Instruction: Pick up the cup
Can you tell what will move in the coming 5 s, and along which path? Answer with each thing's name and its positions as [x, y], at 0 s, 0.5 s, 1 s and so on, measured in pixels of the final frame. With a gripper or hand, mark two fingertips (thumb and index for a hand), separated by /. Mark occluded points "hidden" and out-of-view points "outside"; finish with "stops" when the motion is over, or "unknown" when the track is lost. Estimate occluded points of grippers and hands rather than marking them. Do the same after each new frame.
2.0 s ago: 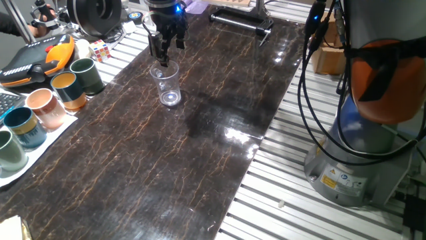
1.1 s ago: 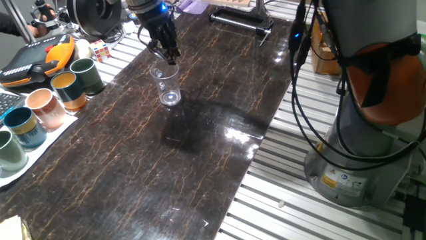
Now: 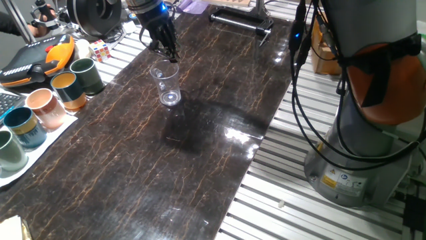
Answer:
hand on the right: [40, 28]/[53, 15] [40, 28]/[53, 15] [40, 28]/[53, 15] [35, 17]/[45, 4] [29, 11]/[36, 1] [26, 10]/[32, 1] [24, 11]/[32, 2] [25, 12]/[34, 2] [26, 14]/[35, 4] stops
gripper: [176, 59]/[176, 59] [176, 59]/[176, 59] [176, 59]/[176, 59] [175, 60]/[175, 60] [175, 60]/[175, 60] [174, 59]/[174, 59] [161, 56]/[169, 48] [153, 64]/[167, 49] [152, 68]/[167, 50] [152, 70]/[167, 52] [153, 71]/[168, 53]

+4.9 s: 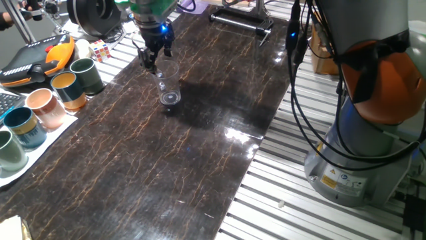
hand on the right: [27, 15]/[37, 5] [29, 15]/[39, 5] [31, 15]/[40, 4] [29, 14]/[38, 3] [27, 12]/[36, 2] [21, 7]/[28, 1] [18, 5]/[26, 1] [19, 7]/[27, 1] [22, 9]/[30, 1] stops
gripper: [153, 71]/[168, 53] [157, 69]/[172, 52] [163, 69]/[177, 53] [160, 68]/[173, 53] [157, 66]/[172, 51] [156, 62]/[171, 47] [155, 61]/[172, 47] [157, 66]/[173, 53] [163, 72]/[176, 60] [168, 72]/[175, 66] [172, 71]/[173, 70]

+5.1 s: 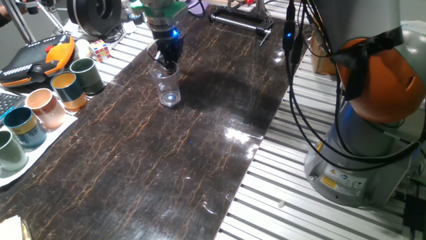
clear plastic cup: [166, 83] [166, 79] [167, 76] [169, 75] [170, 74] [170, 75] [171, 74] [172, 70] [174, 58] [178, 50] [181, 45]
blue cup with tan band: [25, 127] [25, 127] [25, 127] [25, 127] [25, 127] [21, 122] [5, 103] [3, 108] [13, 116] [19, 122] [21, 124]
hand on the left: outside outside [11, 104]/[16, 95] [17, 104]/[21, 91] [18, 107]/[22, 92] [2, 120]/[9, 109] outside outside outside outside outside
gripper: [172, 71]/[173, 70] [172, 68]/[173, 67] [171, 65]/[172, 64] [174, 63]/[175, 62] [176, 63]/[177, 61] [176, 63]/[178, 62] [176, 63]/[178, 62] [177, 59]/[178, 58] [180, 47]/[181, 45] [184, 38]/[185, 37] [187, 33]/[188, 32]

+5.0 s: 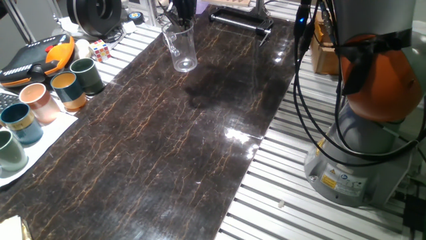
blue cup with tan band: [21, 124] [21, 124] [21, 124] [21, 124] [21, 124] [21, 124] [21, 124] [21, 124] [21, 124] [19, 120] [14, 110]

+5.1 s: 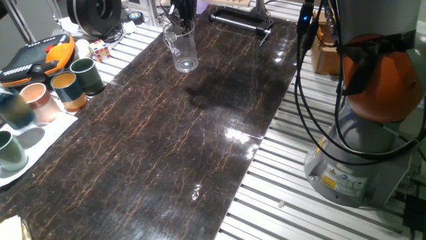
blue cup with tan band: [13, 108] [0, 91] [0, 99] [9, 110] [23, 122] stops

